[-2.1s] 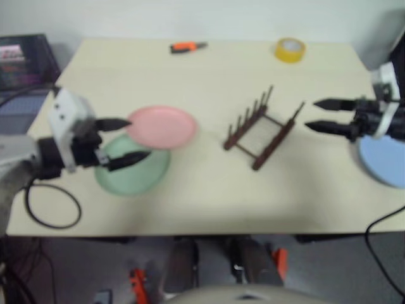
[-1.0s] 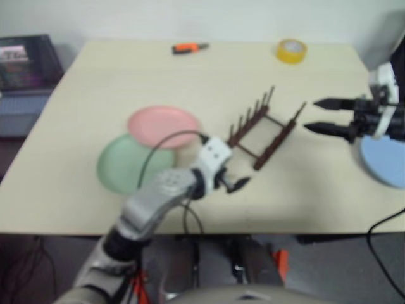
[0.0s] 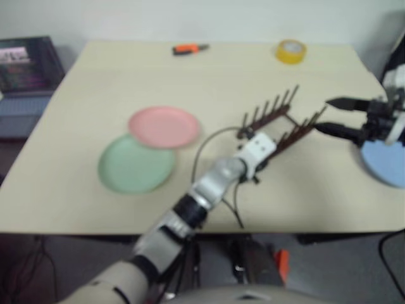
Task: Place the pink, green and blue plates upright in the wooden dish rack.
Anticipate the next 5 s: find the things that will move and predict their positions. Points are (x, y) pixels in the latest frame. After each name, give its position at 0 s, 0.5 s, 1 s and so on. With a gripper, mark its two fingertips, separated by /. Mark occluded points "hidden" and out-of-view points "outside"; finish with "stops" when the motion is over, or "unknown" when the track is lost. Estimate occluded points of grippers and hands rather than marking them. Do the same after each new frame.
wooden dish rack: (280, 125) (293, 136) (297, 144) (296, 145) (296, 145) (294, 144) (289, 142) (278, 132) (275, 125) (278, 123) (282, 124)
pink plate: (164, 127) (167, 127) (166, 127) (165, 127) (165, 127) (165, 127) (162, 128) (156, 130) stops
green plate: (137, 163) (139, 161) (138, 162) (137, 163) (137, 163) (137, 163) (136, 164) (129, 167) stops
blue plate: (395, 160) (399, 161) (397, 160) (396, 160) (396, 160) (393, 159) (386, 157) (377, 152) (378, 152) (383, 153) (387, 155)
left gripper: (254, 137)/(269, 158) (255, 149)/(261, 163) (255, 156)/(261, 171) (254, 154)/(260, 174) (239, 155)/(242, 175) (265, 158)/(272, 186) (269, 153)/(277, 172) (263, 136)/(272, 152) (259, 127)/(270, 144) (233, 134)/(248, 151) (156, 91)/(182, 106)
right gripper: (325, 102)/(313, 125) (329, 114)/(315, 139) (333, 124)/(319, 149) (337, 126)/(322, 151) (356, 168)/(342, 186) (332, 179)/(323, 182) (318, 169)/(312, 172) (307, 154)/(300, 157) (305, 148)/(299, 151) (284, 161)/(278, 166) (268, 125)/(256, 148)

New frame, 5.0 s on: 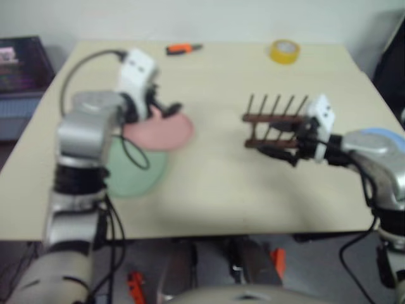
pink plate: (158, 129) (161, 127) (165, 125) (166, 126) (170, 110) (201, 81) (202, 87) (198, 86) (200, 63) (271, 34) (337, 35)
left gripper: (156, 91)/(182, 106) (137, 97)/(157, 104) (142, 114)/(151, 114) (142, 114)/(145, 111) (146, 89)/(150, 85) (175, 54)/(179, 51) (176, 62)/(180, 58) (172, 61)/(180, 54) outside outside (205, 121)/(215, 143)
right gripper: (268, 125)/(256, 148) (261, 124)/(250, 149) (258, 126)/(247, 150) (255, 125)/(244, 150) (236, 115)/(226, 144) (193, 105)/(184, 137) (195, 115)/(192, 129) (190, 114)/(187, 119) (196, 86)/(189, 91) (271, 35)/(268, 37) (342, 16)/(346, 13)

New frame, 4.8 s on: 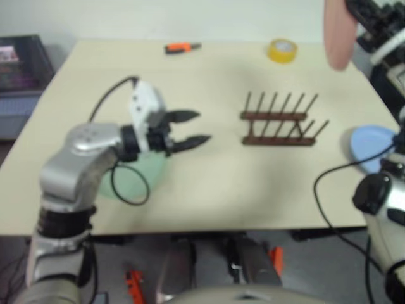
pink plate: (341, 19) (335, 54) (337, 72) (328, 92) (325, 100) (322, 101) (329, 102) (331, 103) (331, 103) (330, 104) (326, 103)
green plate: (128, 167) (127, 168) (127, 168) (126, 168) (125, 168) (124, 169) (128, 168) (138, 148) (152, 116) (164, 90) (166, 87)
left gripper: (201, 114)/(212, 137) (208, 128)/(216, 150) (201, 129)/(209, 151) (199, 128)/(208, 150) (195, 124)/(205, 147) (110, 99)/(129, 118) (98, 142)/(115, 150) (107, 137)/(120, 141) (119, 104)/(126, 103) (129, 77)/(132, 72) (130, 74)/(133, 69)
right gripper: (342, 2)/(346, 0) (345, 33)/(347, 29) (353, 50)/(355, 46) (343, 69)/(345, 64) (339, 67)/(341, 60) (362, 13)/(361, 16) (271, 77)/(261, 103) (224, 100)/(215, 132) (196, 103)/(190, 136) (175, 108)/(172, 142) (173, 116)/(170, 129)

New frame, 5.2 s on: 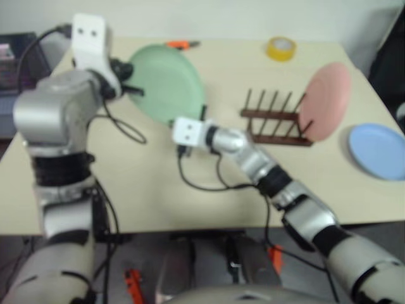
green plate: (166, 85) (181, 61) (206, 6) (286, 17) (297, 53) (298, 73) (296, 80) (290, 95) (294, 97) stops
left gripper: (131, 73)/(134, 68) (107, 67)/(133, 77) (85, 97)/(108, 117) (166, 135)/(179, 163) (184, 133)/(194, 163) (182, 133)/(193, 163) (180, 132)/(191, 162) (178, 130)/(190, 160) (181, 130)/(193, 159) (219, 137)/(224, 170) (248, 141)/(251, 175)
right gripper: (172, 120)/(169, 123) (183, 83)/(179, 86) (202, 4)/(198, 6) (294, 18)/(297, 16) (296, 53)/(298, 50) (298, 73)/(299, 69) (296, 77)/(298, 74) (296, 77)/(295, 74) (341, 73)/(334, 74) (371, 128)/(362, 125) (374, 157)/(367, 152)

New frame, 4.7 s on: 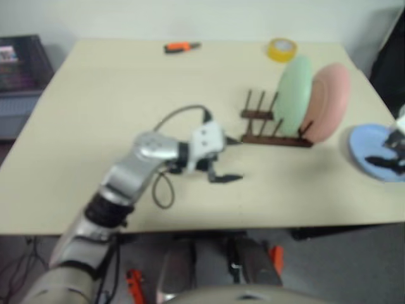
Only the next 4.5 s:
blue plate: (382, 153) (384, 149) (389, 138) (340, 71) (291, 3) (268, 37) (265, 63) (259, 89) (258, 98) (256, 98)
left gripper: (242, 143)/(244, 177) (251, 140)/(256, 174) (257, 135)/(265, 167) (218, 115)/(232, 147) (180, 94)/(199, 127) (174, 119)/(191, 150) (176, 123)/(193, 153) (177, 125)/(194, 154) (173, 123)/(190, 153) (145, 108)/(162, 141)
right gripper: (373, 165)/(364, 159) (374, 152)/(369, 148) (387, 131)/(385, 127) (340, 67)/(340, 64) (293, 3)/(295, 0) (269, 37)/(270, 34) (264, 62)/(265, 59) (266, 65)/(261, 63) (299, 20)/(280, 25) (342, 80)/(331, 105)

